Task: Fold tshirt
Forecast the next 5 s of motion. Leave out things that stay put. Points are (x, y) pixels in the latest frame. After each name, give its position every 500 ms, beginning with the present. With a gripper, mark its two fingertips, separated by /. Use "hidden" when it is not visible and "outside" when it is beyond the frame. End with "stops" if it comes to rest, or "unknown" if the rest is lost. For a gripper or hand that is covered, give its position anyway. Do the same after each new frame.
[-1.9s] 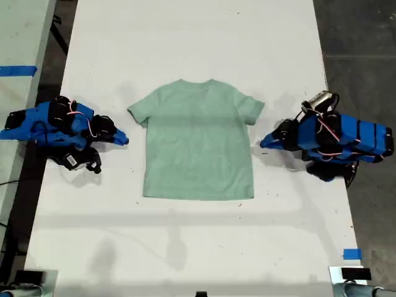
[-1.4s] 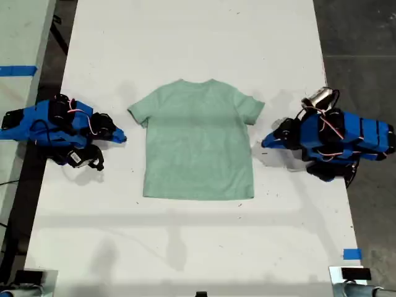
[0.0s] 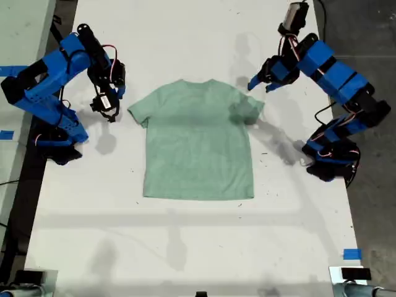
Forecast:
left gripper: (122, 96)/(119, 99) (122, 96)/(119, 100) (122, 96)/(119, 100) (123, 97)/(120, 100) (124, 97)/(120, 100) (125, 97)/(121, 101) (126, 98)/(123, 101) (145, 98)/(123, 103) (157, 94)/(125, 103) (163, 98)/(134, 108) (152, 103)/(135, 109)
right gripper: (249, 88)/(267, 91) (249, 96)/(261, 98) (250, 104)/(255, 105) (246, 98)/(249, 99) (222, 99)/(225, 100) (181, 115)/(204, 118) (197, 110)/(217, 111) (223, 112)/(240, 113) (234, 114)/(249, 116) (235, 117)/(249, 118) (239, 118)/(254, 119)

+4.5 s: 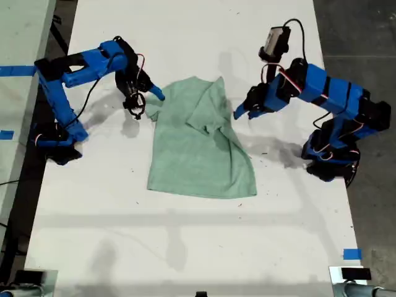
light green t-shirt: (197, 140) (191, 138) (186, 135) (185, 135) (192, 136) (193, 137) stops
left gripper: (163, 98)/(134, 108) (152, 103)/(135, 109) (142, 107)/(136, 109) (148, 94)/(145, 97) (174, 92)/(170, 95) (190, 99)/(172, 99) (179, 112)/(152, 110) (162, 131)/(133, 127) (161, 136)/(133, 132) stops
right gripper: (235, 117)/(249, 118) (239, 118)/(254, 119) (243, 119)/(258, 121) (246, 121)/(261, 123) (248, 122)/(262, 124) (249, 124)/(264, 126) (246, 127)/(262, 129) (237, 138)/(258, 137) (233, 152)/(254, 147) (230, 159)/(250, 154) (237, 159)/(246, 156)

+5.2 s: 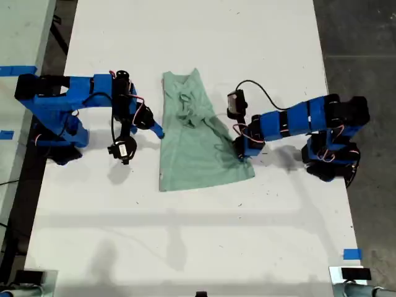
light green t-shirt: (198, 137) (198, 139) (197, 138) (195, 137) (194, 137) (194, 137) (193, 137) (190, 137) (188, 137) (192, 138) (196, 138)
left gripper: (162, 137)/(134, 132) (161, 137)/(134, 132) (161, 137)/(134, 133) (161, 138)/(134, 133) (165, 141)/(138, 137) (176, 153)/(150, 151) (178, 162)/(159, 161) (173, 159)/(162, 160) (170, 157)/(164, 158) (174, 159)/(160, 158) (178, 160)/(155, 158)
right gripper: (241, 158)/(244, 157) (229, 158)/(232, 158) (215, 160)/(227, 158) (201, 162)/(222, 159) (201, 159)/(225, 155) (209, 156)/(234, 152) (209, 157)/(234, 153) (209, 157)/(233, 154) (209, 158)/(233, 155) (210, 161)/(234, 158) (211, 164)/(235, 160)

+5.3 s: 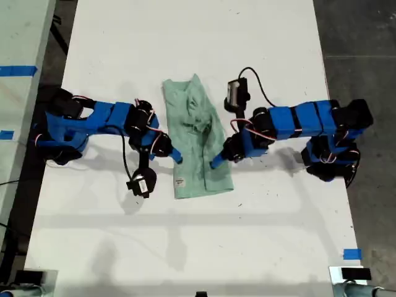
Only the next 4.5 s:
light green t-shirt: (198, 139) (198, 139) (198, 139) (199, 149) (199, 137) (200, 120) stops
left gripper: (180, 161)/(152, 158) (188, 173)/(167, 170) (187, 177)/(177, 176) (183, 183)/(180, 183) (184, 162)/(182, 163) (181, 117)/(178, 119) (165, 75)/(145, 85) (137, 113)/(132, 116) (126, 127)/(122, 130) (129, 123)/(121, 127)
right gripper: (212, 166)/(236, 161) (212, 174)/(234, 169) (217, 176)/(227, 174) (221, 183)/(224, 182) (217, 148)/(220, 149) (217, 106)/(219, 108) (236, 74)/(248, 82) (258, 107)/(267, 114) (258, 131)/(265, 136) (259, 133)/(262, 135)

